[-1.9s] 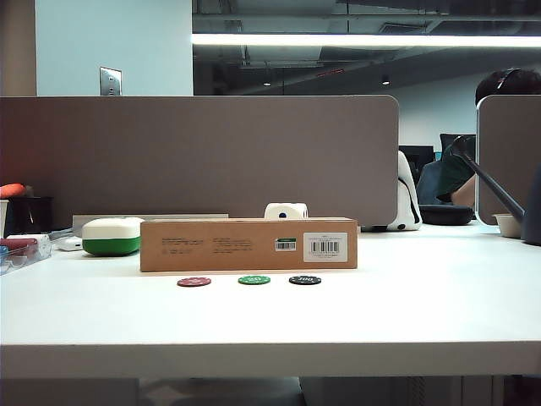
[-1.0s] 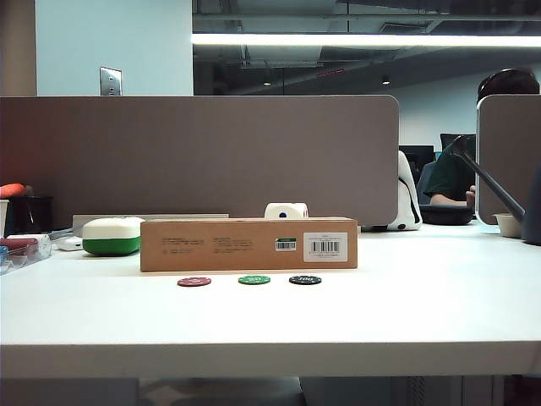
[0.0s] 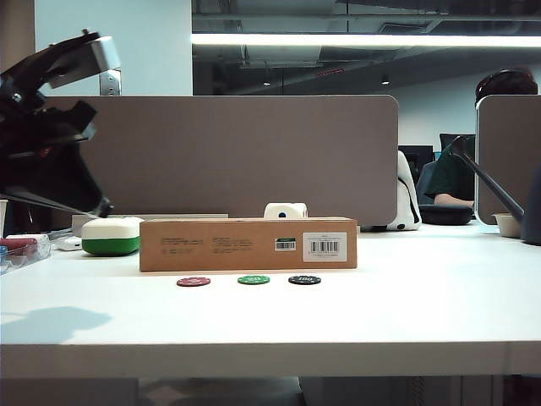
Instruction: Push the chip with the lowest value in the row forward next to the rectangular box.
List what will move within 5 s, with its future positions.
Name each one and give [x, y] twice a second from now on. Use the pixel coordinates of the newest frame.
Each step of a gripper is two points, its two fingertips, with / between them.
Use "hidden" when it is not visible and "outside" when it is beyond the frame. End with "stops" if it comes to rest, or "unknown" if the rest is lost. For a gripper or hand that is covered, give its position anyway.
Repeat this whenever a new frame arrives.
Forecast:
robot's right gripper: outside outside [478, 17]/[478, 17] [250, 220]/[250, 220] [178, 268]/[178, 268] [193, 274]/[193, 274] [189, 288]/[189, 288] [190, 286]/[190, 286] [195, 283]/[195, 283] [186, 279]/[186, 279] [193, 281]/[193, 281]

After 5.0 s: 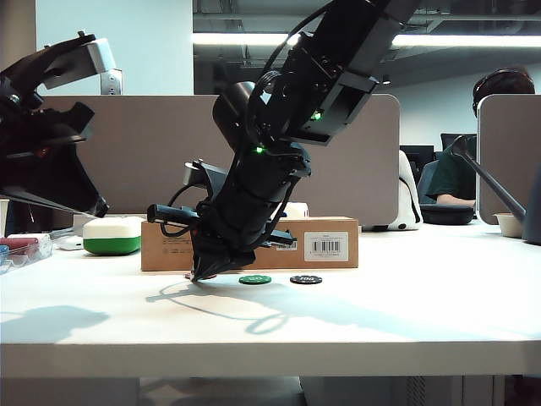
robot's left gripper: [105, 211]/[105, 211] [105, 211]/[105, 211] [105, 211]/[105, 211] [105, 211]/[105, 211] [105, 211]/[105, 211] [105, 211]/[105, 211] [105, 211]/[105, 211] [104, 201]/[104, 201] [57, 73]/[57, 73] outside outside
robot's right gripper: [196, 281]/[196, 281] [199, 278]/[199, 278] [203, 277]/[203, 277] [206, 276]/[206, 276] [219, 223]/[219, 223] [266, 162]/[266, 162] [387, 87]/[387, 87] [521, 32]/[521, 32] outside outside outside

